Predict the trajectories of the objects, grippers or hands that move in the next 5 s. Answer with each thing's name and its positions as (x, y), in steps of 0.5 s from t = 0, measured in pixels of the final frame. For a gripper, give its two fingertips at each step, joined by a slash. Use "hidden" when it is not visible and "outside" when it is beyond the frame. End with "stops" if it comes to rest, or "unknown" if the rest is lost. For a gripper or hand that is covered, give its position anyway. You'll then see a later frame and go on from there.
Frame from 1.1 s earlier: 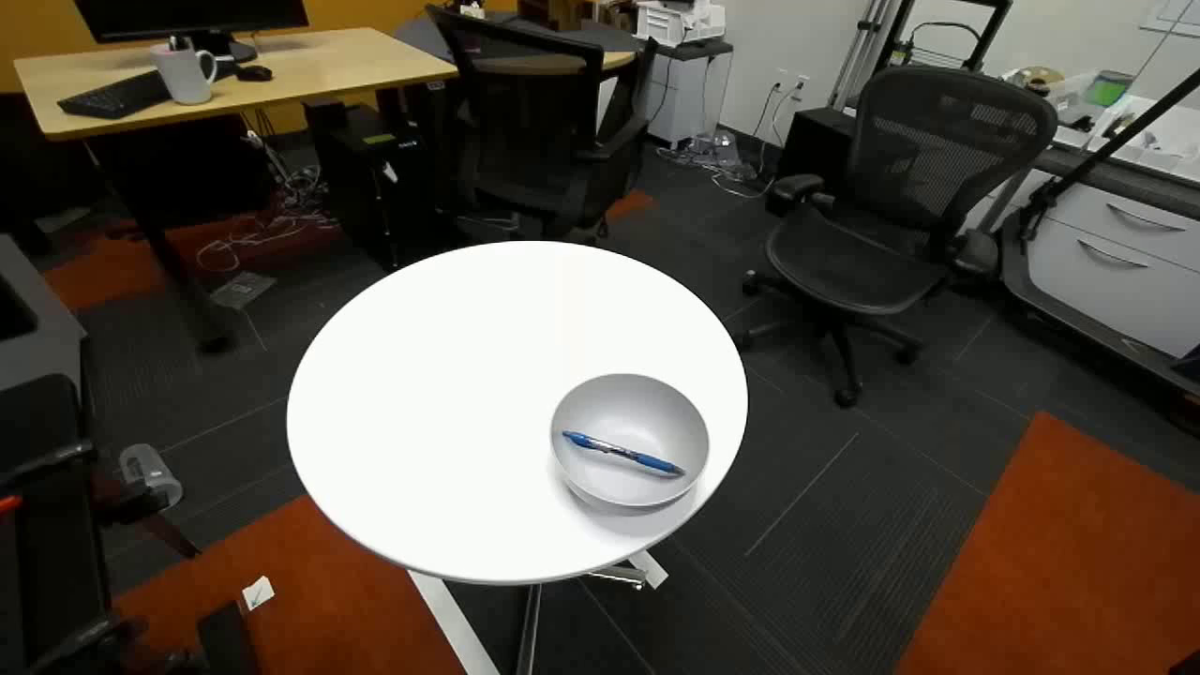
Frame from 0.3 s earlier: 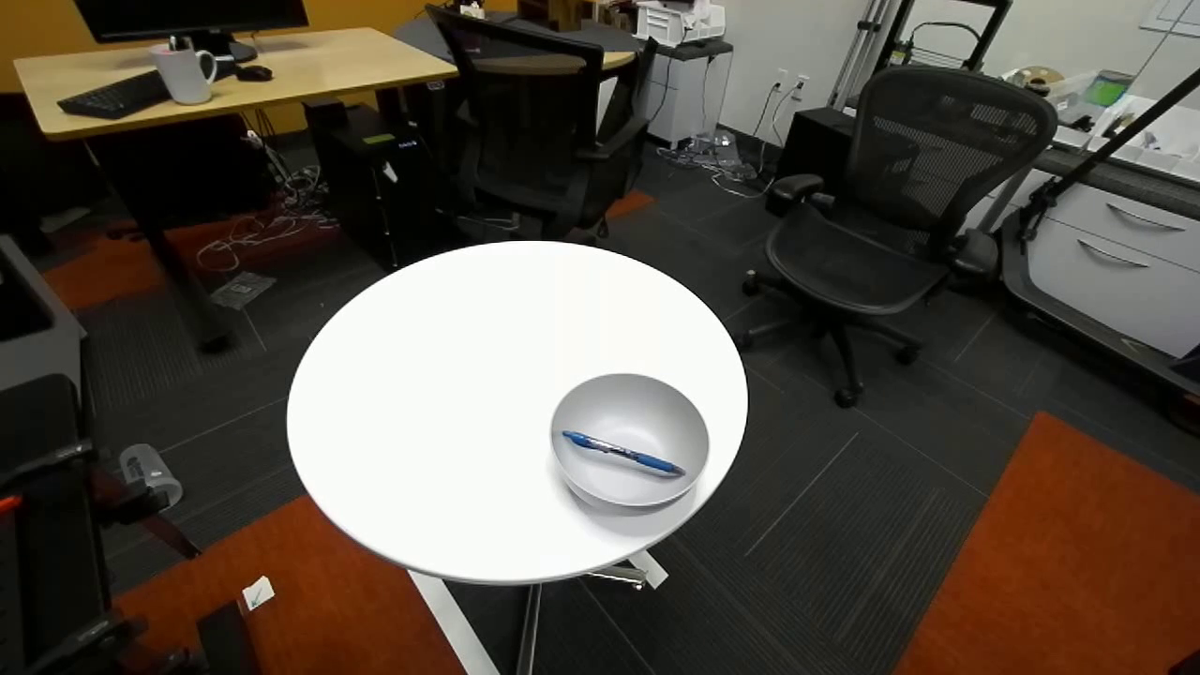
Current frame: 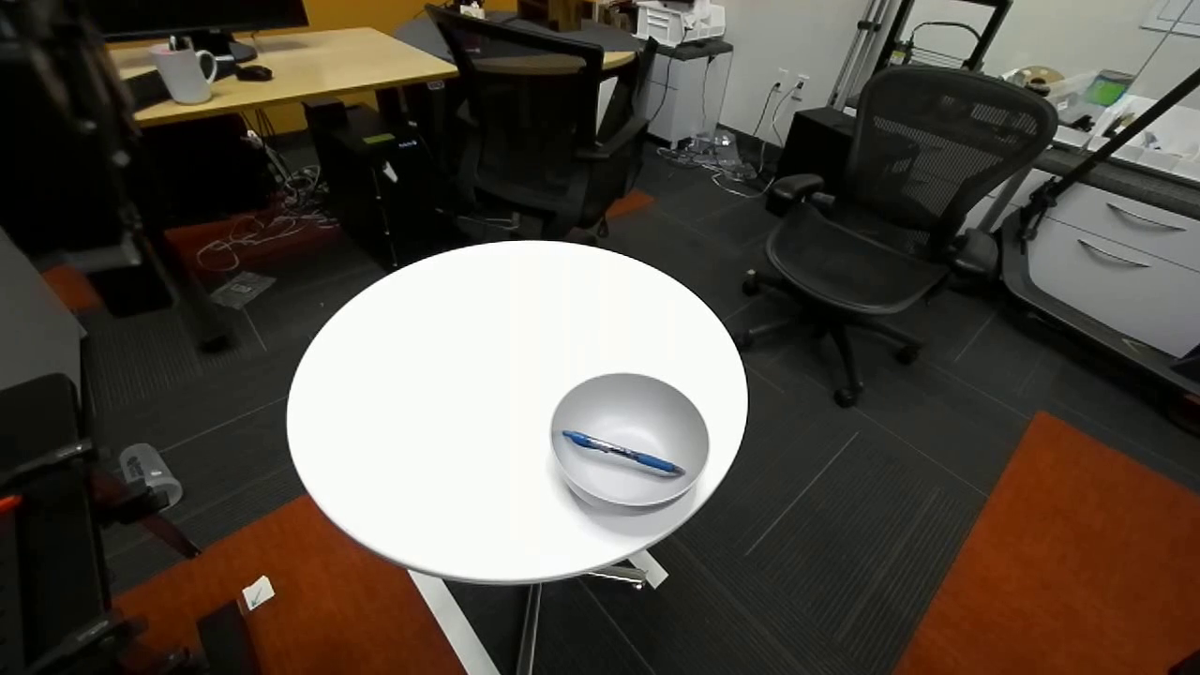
blue pen: (623, 454) (623, 454) (623, 454) (623, 454) (623, 454) (623, 454) (623, 454) (625, 454) (642, 420) (626, 320) (509, 201)
gripper: (162, 299)/(153, 213) (423, 310)/(420, 233) (564, 370)/(563, 301) (585, 408)/(596, 343) (601, 441)/(622, 381) (610, 473)/(635, 414) (615, 485)/(636, 428) (623, 479)/(633, 453) (642, 458)/(645, 450) (662, 320)/(663, 312) (530, 189)/(530, 184)

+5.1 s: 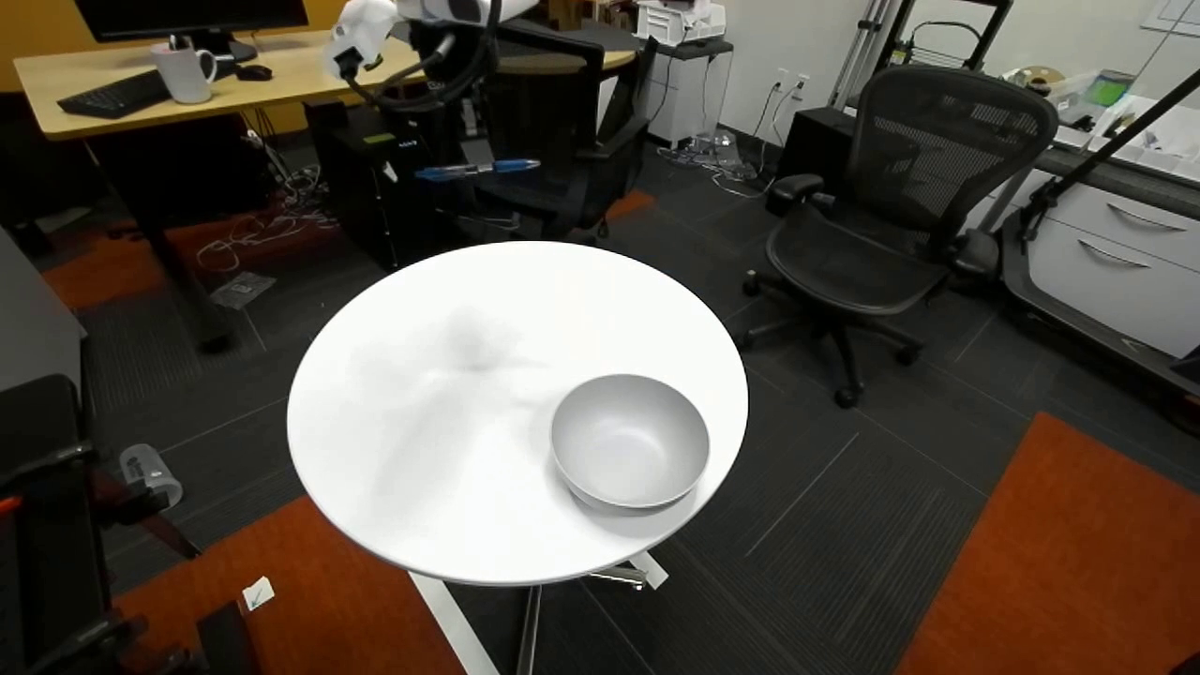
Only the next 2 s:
blue pen: (478, 169) (454, 225) (474, 268) (484, 297) (489, 317)
gripper: (496, 183)/(495, 178) (462, 236)/(459, 231) (485, 282)/(481, 278) (511, 283)/(492, 264) (522, 283)/(490, 254)

